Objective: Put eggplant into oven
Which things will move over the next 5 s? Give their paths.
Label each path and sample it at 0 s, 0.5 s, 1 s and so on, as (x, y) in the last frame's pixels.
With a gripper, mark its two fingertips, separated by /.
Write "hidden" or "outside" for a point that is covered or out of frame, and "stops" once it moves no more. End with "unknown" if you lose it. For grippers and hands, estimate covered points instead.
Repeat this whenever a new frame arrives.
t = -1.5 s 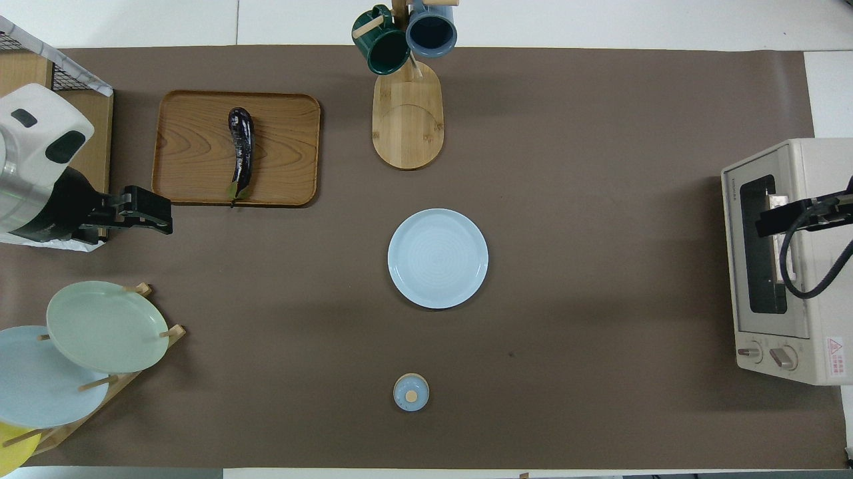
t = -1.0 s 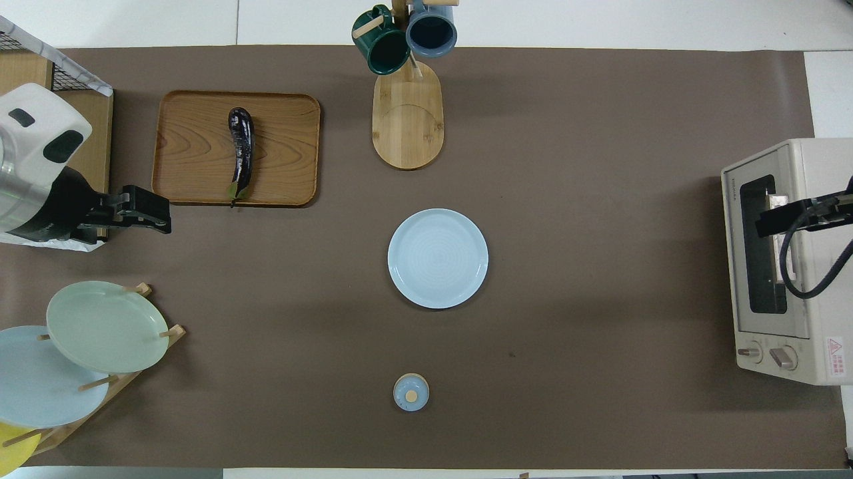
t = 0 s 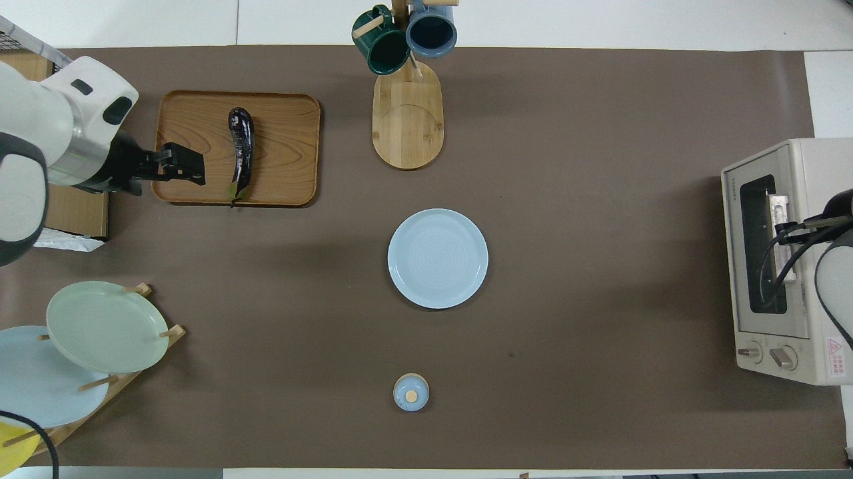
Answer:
purple eggplant: (241, 154) (241, 154) (241, 154) (241, 154) (245, 154) (243, 151) (309, 184) (422, 261) (433, 261) stops
oven door with glass window: (764, 243) (757, 243) (750, 243) (720, 247) (699, 250) (690, 250) stops
robot's left gripper: (193, 178)/(133, 189) (261, 145)/(217, 153) (267, 144)/(223, 146) (267, 148)/(224, 149) (264, 152)/(233, 153) (249, 147)/(234, 148) (320, 173)/(302, 178) (427, 246)/(410, 249) (440, 256)/(424, 259) (447, 250)/(412, 256) (344, 195)/(289, 208)
robot's right gripper: (789, 237)/(789, 237) (790, 237)/(789, 237) (762, 237)/(761, 237) (672, 237)/(671, 237) (650, 240)/(649, 240) (637, 250)/(636, 250) (624, 243)/(624, 243) (634, 229)/(613, 231) (633, 229)/(611, 232) (635, 229)/(609, 232) (583, 225)/(534, 227)

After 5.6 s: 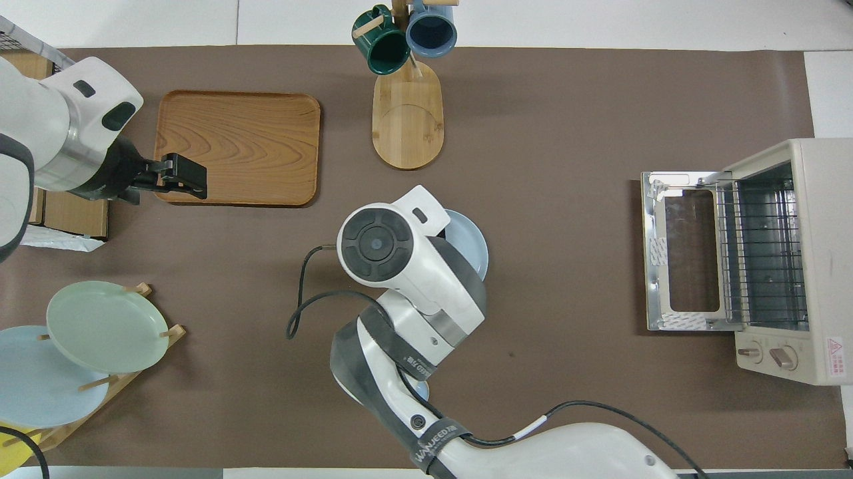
purple eggplant: hidden (432, 258) (433, 259) (436, 261) (484, 244) hidden hidden hidden hidden hidden hidden
light blue plate: (437, 258) (437, 258) (438, 258) (440, 259) (485, 247) (577, 232) hidden hidden (769, 247) hidden hidden
robot's left gripper: (199, 188)/(137, 195) (177, 222)/(111, 228) (158, 211)/(90, 217) (161, 205)/(93, 211) (164, 219)/(95, 225) (162, 220)/(94, 226) (158, 222)/(90, 224) (155, 221)/(87, 224) (145, 220)/(77, 224) stops
robot's right gripper: (419, 249)/(368, 247) (410, 258)/(372, 258) (401, 261)/(386, 261) (395, 260)/(393, 260) (434, 248)/(433, 248) (573, 227)/(572, 227) (693, 246)/(691, 246) (718, 251)/(717, 251) (721, 255)/(705, 258) (680, 241)/(670, 243) (628, 240)/(628, 240)

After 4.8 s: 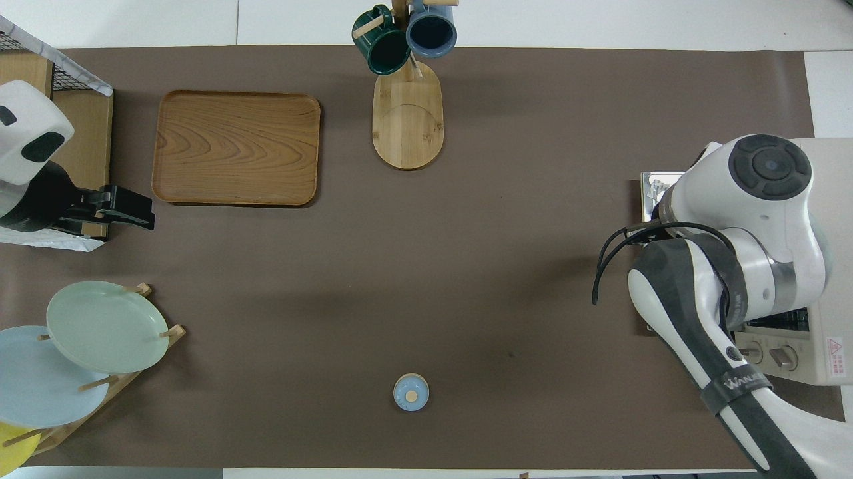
light blue plate: hidden (769, 247) (769, 247) (773, 247) hidden hidden hidden (802, 247) stops
oven door with glass window: (690, 250) (690, 250) (690, 250) (693, 250) (725, 246) (752, 243) (757, 243) stops
robot's right gripper: (640, 235)/(639, 235) (625, 245)/(624, 245) (632, 249)/(632, 249) (638, 247)/(638, 247) (696, 231)/(695, 231) (781, 227)/(780, 227) (795, 229)/(782, 233) (846, 229)/(779, 246) (843, 230)/(771, 244) (846, 231)/(773, 243) (851, 226)/(777, 238)

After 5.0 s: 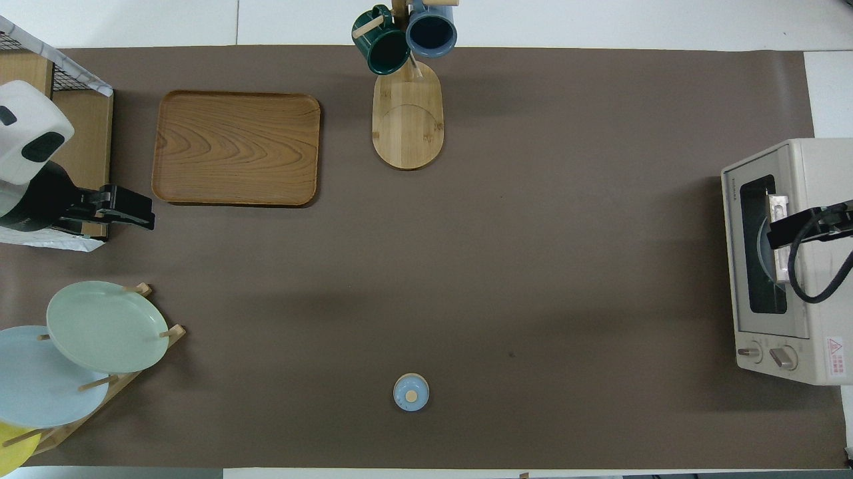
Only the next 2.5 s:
robot's right gripper: (851, 226)/(777, 238) (850, 224)/(776, 237) (844, 220)/(769, 234) (835, 220)/(762, 234) stops

